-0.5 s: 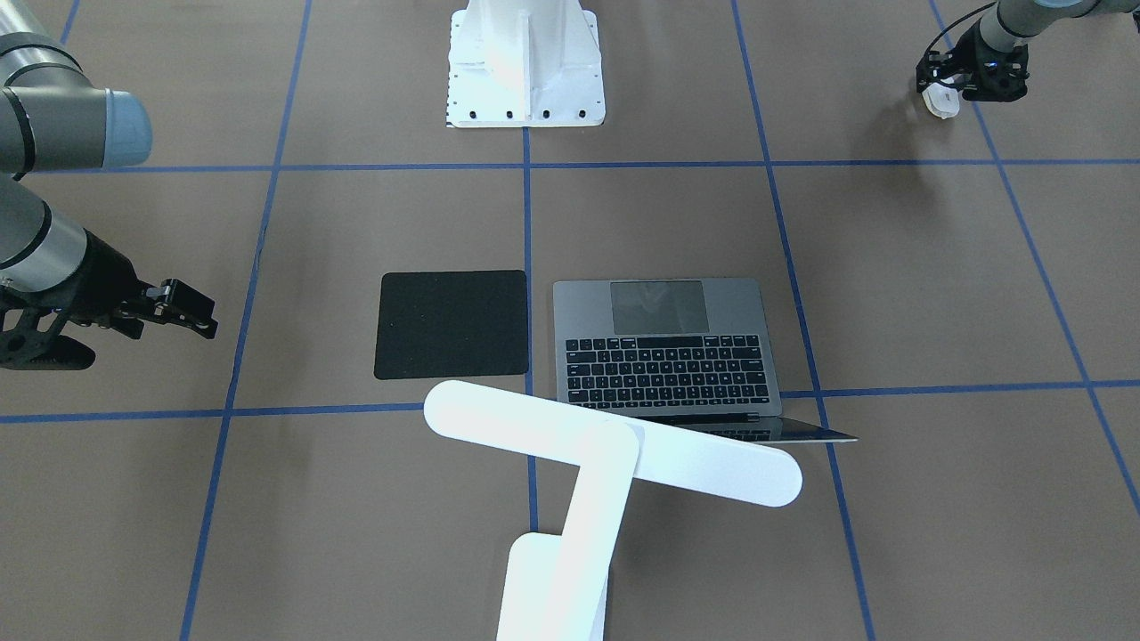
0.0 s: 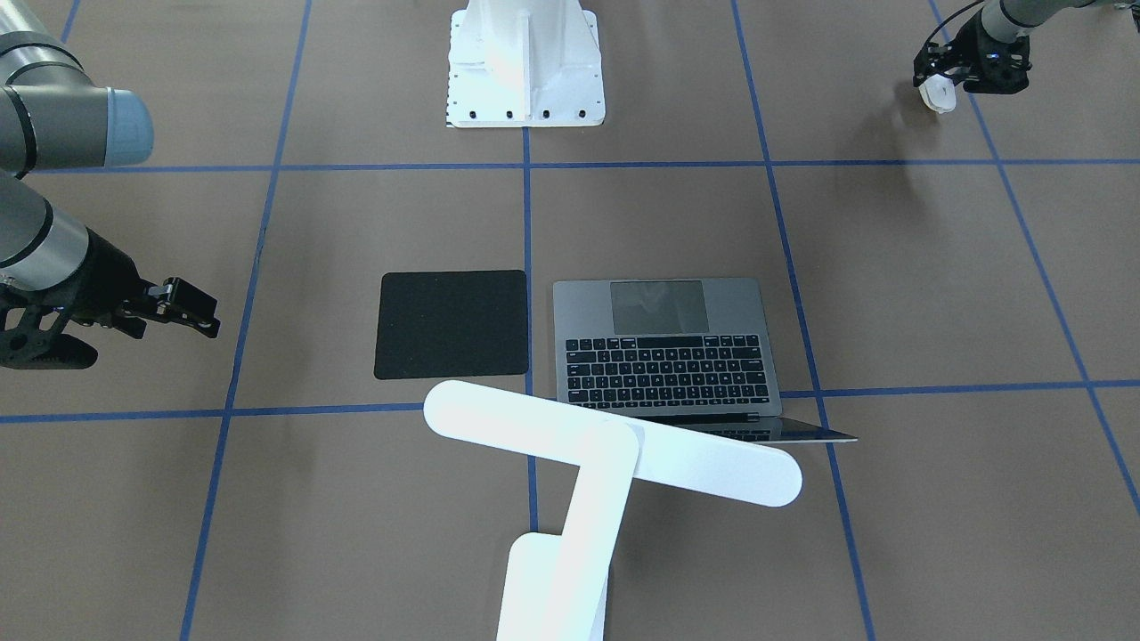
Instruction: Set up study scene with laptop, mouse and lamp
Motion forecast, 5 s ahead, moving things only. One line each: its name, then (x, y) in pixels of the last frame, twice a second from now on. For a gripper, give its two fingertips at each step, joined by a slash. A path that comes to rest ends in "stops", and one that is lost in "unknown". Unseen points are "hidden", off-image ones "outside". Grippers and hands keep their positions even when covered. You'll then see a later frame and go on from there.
white computer mouse: (939, 91) (855, 115) (772, 138) (678, 183) (582, 232) (496, 278) (483, 294) (474, 300) (473, 305) stops
robot's left gripper: (947, 82)/(916, 81) (900, 66)/(871, 63) (792, 123)/(762, 125) (662, 165)/(625, 171) (575, 216)/(535, 222) (512, 273)/(470, 277) (505, 290)/(465, 292) (497, 299)/(458, 300) (494, 300)/(448, 301) (498, 304)/(436, 308) (617, 273)/(550, 273)
robot's right gripper: (216, 332)/(149, 334) (215, 333)/(148, 334) (212, 336)/(145, 336) (208, 341)/(141, 340) (204, 341)/(138, 340) (203, 342)/(137, 340) (201, 342)/(135, 341) (199, 342)/(133, 341) stops

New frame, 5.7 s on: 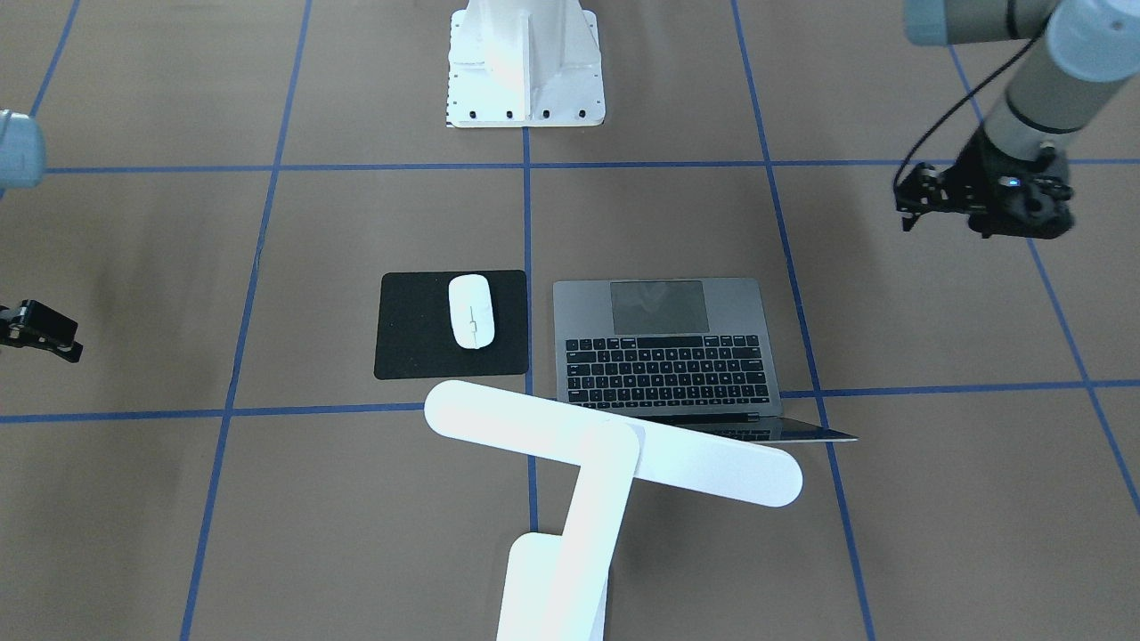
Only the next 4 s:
robot's left gripper: (981, 233)/(908, 227) outside/(1090, 247) outside outside outside stops
robot's right gripper: (79, 356)/(5, 360) outside outside outside outside outside stops

